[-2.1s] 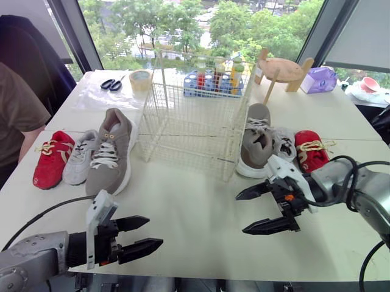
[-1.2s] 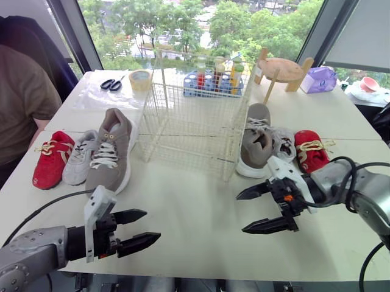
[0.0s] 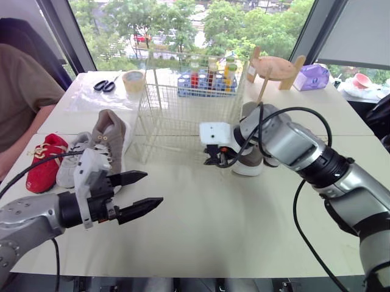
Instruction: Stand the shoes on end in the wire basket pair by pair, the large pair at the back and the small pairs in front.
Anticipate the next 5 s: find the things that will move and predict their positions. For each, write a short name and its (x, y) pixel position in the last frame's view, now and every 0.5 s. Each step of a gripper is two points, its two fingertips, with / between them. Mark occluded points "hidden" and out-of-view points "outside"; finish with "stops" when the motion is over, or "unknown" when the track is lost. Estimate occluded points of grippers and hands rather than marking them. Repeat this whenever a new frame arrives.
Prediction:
cream wire basket: (190, 117) (188, 116) (186, 116) (185, 116) stops
large grey sneaker: (250, 139) (250, 140) (251, 140) (251, 141) (246, 139) (247, 139) (276, 92) (275, 26) (203, 35) (179, 35) (150, 13)
left gripper: (147, 174)/(163, 199) (153, 172)/(168, 195) (158, 170)/(173, 190) (163, 167)/(179, 186) (177, 179)/(192, 198) (173, 179)/(188, 198) (160, 143)/(173, 154) (118, 57)/(126, 63) (100, 8)/(100, 23) (127, 21)/(118, 31) (114, 8)/(111, 15)
right gripper: (204, 163)/(204, 151) (213, 141)/(221, 127) (223, 118)/(238, 103) (232, 96)/(255, 79) (243, 146)/(266, 141) (247, 148)/(259, 143) (285, 92)/(295, 88) (306, 14)/(315, 3) (251, 31)/(257, 14) (238, 35)/(249, 19) (245, 12)/(263, 6)

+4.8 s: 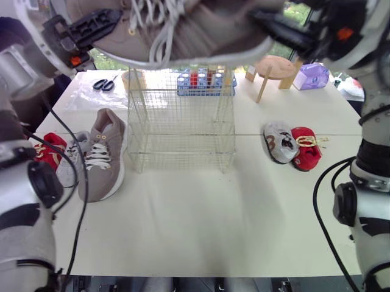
large grey sneaker: (172, 21) (116, 0) (144, 10) (164, 16) (168, 20) (176, 14) (206, 15) (200, 48) (192, 73) stops
left gripper: (122, 13)/(116, 24) (101, 0)/(104, 0) (118, 16)/(120, 21) (132, 26)/(133, 34) (138, 30)/(138, 38) (151, 63)/(149, 69) (141, 106)/(156, 106) (134, 117)/(152, 114) (112, 117)/(135, 113) (67, 113)/(98, 110) (72, 118)/(95, 116)
right gripper: (249, 14)/(274, 0) (240, 9)/(245, 15) (218, 3)/(222, 5) (200, 0)/(204, 3) (192, 6)/(195, 12) (199, 2)/(203, 5) (223, 7)/(229, 1) (215, 37)/(228, 20) (214, 67)/(227, 40) (236, 90)/(237, 53) (225, 114)/(226, 75)

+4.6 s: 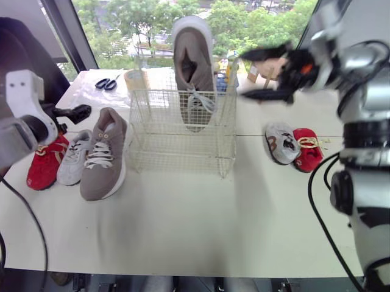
cream wire basket: (182, 116) (182, 116) (182, 116) (184, 116) (186, 116) (188, 116) (188, 116) (190, 118) (190, 120) stops
large grey sneaker: (194, 74) (192, 74) (190, 74) (193, 73) (197, 72) (200, 71) (207, 71) (213, 75) (216, 75) (213, 78) (213, 79)
large grey sneaker: (105, 156) (103, 156) (101, 156) (115, 112) (129, 68) (144, 23) (166, 52) (166, 74) (166, 74) (165, 77) (165, 78)
small white sneaker: (75, 158) (73, 159) (71, 159) (74, 158) (77, 156) (79, 154) (83, 153) (84, 153) hidden (85, 155) (87, 156)
left gripper: (58, 113)/(91, 109) (75, 119)/(97, 118) (93, 126)/(102, 127) (101, 84)/(112, 84) (110, 42)/(121, 42) (119, 0)/(130, 0) (149, 21)/(163, 21) (151, 54)/(166, 64) (125, 103)/(154, 109) (170, 154)/(192, 166) (176, 161)/(199, 174)
right gripper: (240, 94)/(239, 56) (221, 118)/(223, 80) (202, 142)/(207, 105) (203, 135)/(209, 99) (203, 128)/(211, 92) (204, 121)/(213, 86) (207, 120)/(218, 86) (208, 120)/(219, 88) (250, 102)/(267, 85) (282, 131)/(305, 126) (275, 152)/(293, 147)

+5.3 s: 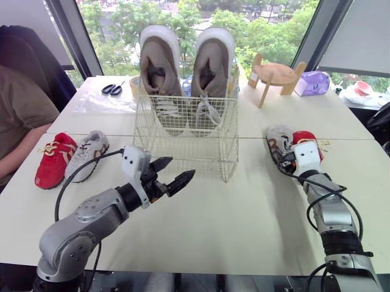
large grey sneaker: (213, 80) (210, 79) (207, 77) stops
large grey sneaker: (165, 80) (161, 78) (157, 77) stops
small white sneaker: (282, 147) (262, 86) (243, 26) (198, 23) (162, 24) (149, 7) (161, 17) (167, 27) (183, 15) (210, 57) (213, 108)
small white sneaker: (87, 156) (83, 157) (80, 158) (79, 158) (79, 158) (80, 158) hidden hidden (80, 158) stops
left gripper: (172, 158)/(196, 170) (141, 92)/(162, 101) (110, 26)/(129, 31) (126, 4)/(127, 16) (124, 4)/(122, 17) (103, 4)/(111, 11) (135, 21)/(137, 32) (144, 34)/(145, 42) (148, 82)/(157, 84) (144, 131)/(161, 129) (135, 142)/(156, 141)
right gripper: (277, 155)/(288, 151) (265, 90)/(276, 88) (252, 26)/(264, 25) (216, 35)/(221, 26) (217, 38)/(222, 31) (239, 7)/(247, 12) (206, 0)/(210, 1) (205, 2)/(209, 6) (232, 2)/(237, 5) (239, 47)/(244, 38) (221, 99)/(225, 82)

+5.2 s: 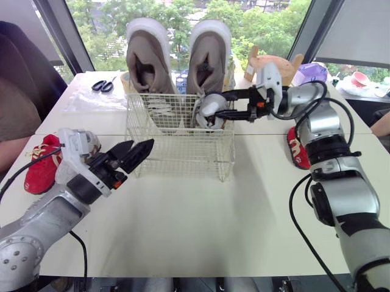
cream wire basket: (181, 120) (182, 120) (182, 120) (182, 120) (182, 120) (184, 119) stops
large grey sneaker: (207, 77) (211, 77) (211, 76) (212, 75) (213, 75) (215, 74) (217, 74) (221, 76) (221, 76) (221, 76) (217, 78)
large grey sneaker: (154, 76) (156, 75) (155, 75) (156, 75) (157, 75) (159, 73) (160, 73) (163, 73) (160, 75) stops
small white sneaker: (79, 158) (79, 158) (78, 158) (78, 158) (81, 156) (75, 105) (110, 71) (155, 69) (152, 109) stops
left gripper: (133, 141)/(154, 139) (91, 129)/(120, 126) (71, 126)/(104, 123) (79, 135)/(110, 138) (84, 138)/(104, 141) (64, 73)/(85, 75) (95, 38)/(114, 37) (145, 51)/(163, 43) (144, 103)/(163, 99) (141, 123)/(162, 131) (167, 171)/(186, 186)
right gripper: (214, 114)/(218, 94) (229, 106)/(230, 70) (230, 131)/(225, 90) (228, 154)/(223, 115) (223, 151)/(221, 111) (222, 142)/(223, 108) (220, 144)/(219, 113) (221, 150)/(221, 120) (224, 153)/(228, 125) (229, 155)/(232, 130) (303, 114)/(325, 108)

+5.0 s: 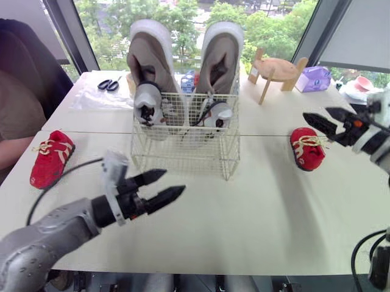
large grey sneaker: (158, 77) (158, 78) (158, 78) (150, 78) stops
small red sneaker: (308, 149) (308, 149) (307, 149) (310, 130) (272, 25) (209, 16) (183, 25) (137, 3) (136, 7) (179, 21) (175, 13)
left gripper: (167, 171)/(186, 186) (192, 175)/(213, 190) (187, 174)/(208, 189) (159, 152)/(177, 162) (96, 29)/(113, 33) (117, 2)/(127, 8) (148, 8)/(139, 23) (104, 0)/(109, 5) (113, 5)/(118, 7) (151, 30)/(151, 41) (160, 60)/(161, 68)
right gripper: (303, 114)/(325, 108) (301, 147)/(328, 147) (294, 152)/(315, 152) (300, 138)/(315, 135) (254, 33)/(270, 26) (214, 48)/(232, 26) (207, 62)/(225, 40) (227, 39)/(246, 12) (219, 6)/(234, 0) (217, 6)/(231, 0) (222, 3)/(234, 0)

